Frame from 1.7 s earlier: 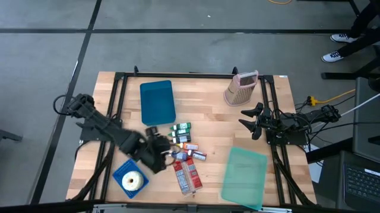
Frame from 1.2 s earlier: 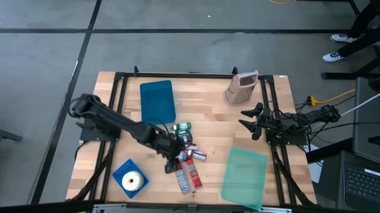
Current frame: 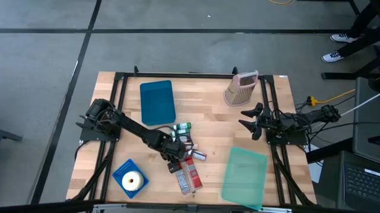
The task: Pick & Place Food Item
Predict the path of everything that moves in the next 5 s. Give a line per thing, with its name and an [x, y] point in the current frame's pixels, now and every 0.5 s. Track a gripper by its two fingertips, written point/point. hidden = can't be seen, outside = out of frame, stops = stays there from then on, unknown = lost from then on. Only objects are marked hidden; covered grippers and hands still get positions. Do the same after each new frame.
red and clear food package: [188, 176] [188, 176] [189, 177] [191, 179] [192, 167] [194, 154] [194, 139] [179, 116] [159, 105] [158, 110] [154, 103]
dark teal tray: [157, 103] [157, 103] [157, 103] [157, 103] [157, 103] [157, 103] [157, 103] [157, 103] [157, 103] [156, 112] [154, 114]
robot's left gripper: [173, 159]/[176, 167] [174, 162]/[177, 169] [175, 164]/[177, 169] [178, 170]/[178, 171] [185, 174]/[185, 174] [192, 160]/[192, 160] [188, 139]/[188, 139] [174, 116]/[174, 116] [152, 101]/[152, 101] [151, 105]/[151, 105] [153, 101]/[153, 101]

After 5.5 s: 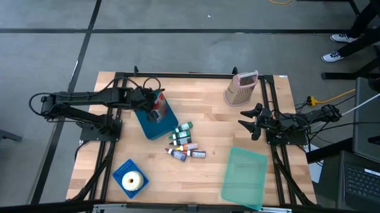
dark teal tray: [155, 115] [163, 110] stops
purple food coloring bottle: [177, 154] [177, 154] [177, 154] [177, 154] [177, 154] [177, 154] [177, 154] [178, 154] [187, 155] [197, 156] [208, 155]
robot's left gripper: [156, 105]/[156, 105] [148, 108]/[148, 108] [149, 101]/[151, 106] [171, 106]/[173, 112] [178, 138]/[178, 146] [175, 147]/[174, 154] [173, 152]/[172, 159] [177, 149]/[176, 156] [176, 151]/[174, 158] [182, 154]/[182, 158] [209, 152]/[208, 156]

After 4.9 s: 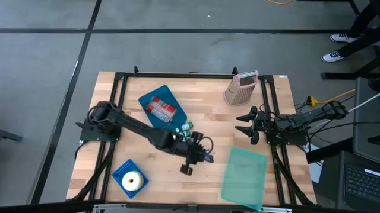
translucent mint green tray: [245, 177] [245, 177] [245, 177] [245, 177] [245, 177] [245, 177] [243, 177] [237, 174] [229, 171] [221, 167] [221, 167]
purple food coloring bottle: [205, 157] [220, 153] [230, 154] [236, 154] [242, 170] [242, 170] [239, 165] [235, 160] [230, 155] [224, 150] [227, 153]
robot's left gripper: [204, 154]/[203, 158] [221, 151]/[220, 155] [230, 154]/[228, 158] [237, 151]/[235, 155] [244, 172]/[241, 176] [246, 171]/[244, 174] [241, 165]/[240, 169] [237, 163]/[235, 166] [231, 155]/[230, 159] [226, 149]/[225, 152] [229, 147]/[226, 156]

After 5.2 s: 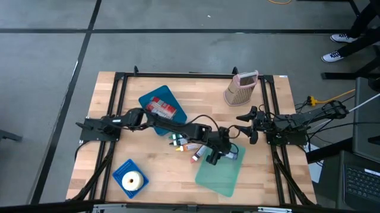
orange food coloring bottle: [188, 147] [188, 147] [188, 147] [188, 147] [187, 147] [187, 147] hidden [208, 144] [211, 149] [214, 153] [216, 156]
robot's left gripper: [229, 146]/[225, 155] [200, 138]/[200, 148] [189, 142]/[190, 151] [194, 143]/[195, 151] [192, 145]/[193, 152] [197, 142]/[197, 146] [207, 139]/[207, 142] [213, 143]/[213, 146] [215, 147]/[214, 151] [220, 155]/[219, 158] [226, 163]/[225, 166]
robot's right gripper: [235, 126]/[236, 118] [235, 127]/[236, 118] [235, 126]/[236, 118] [235, 126]/[236, 118] [235, 127]/[236, 119] [235, 126]/[236, 118] [237, 127]/[236, 119] [261, 151]/[252, 142] [271, 160]/[261, 152] [265, 163]/[255, 155] [265, 163]/[255, 155]

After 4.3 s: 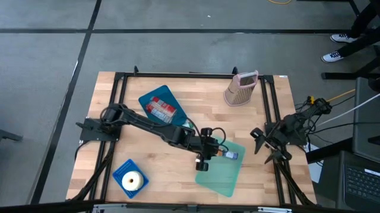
orange food coloring bottle: [213, 151] [215, 155] [218, 158] [219, 159] [221, 158] stops
robot's left gripper: [216, 150]/[216, 154] [223, 160]/[222, 163] [225, 163]/[224, 166] [225, 158]/[224, 161] [230, 151]/[227, 160] [206, 140]/[207, 149] [194, 136]/[195, 145] [193, 148]/[193, 157] [190, 147]/[191, 156] [184, 138]/[186, 146] [184, 139]/[186, 147]

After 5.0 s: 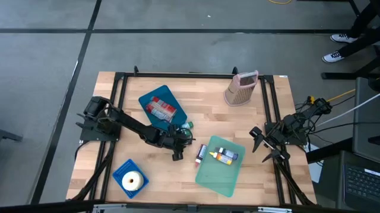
black food coloring bottle: hidden hidden [187, 146] [202, 151] [213, 158] [219, 162] [221, 166] [221, 163] stops
robot's left gripper: [184, 139]/[186, 147] [184, 140]/[185, 146] [192, 146]/[192, 150] [207, 150]/[206, 155] [219, 154]/[218, 158] [223, 158]/[221, 162] [228, 166]/[226, 171] [226, 162]/[225, 166] [227, 158]/[225, 167] [224, 145]/[223, 154] [210, 141]/[210, 150]

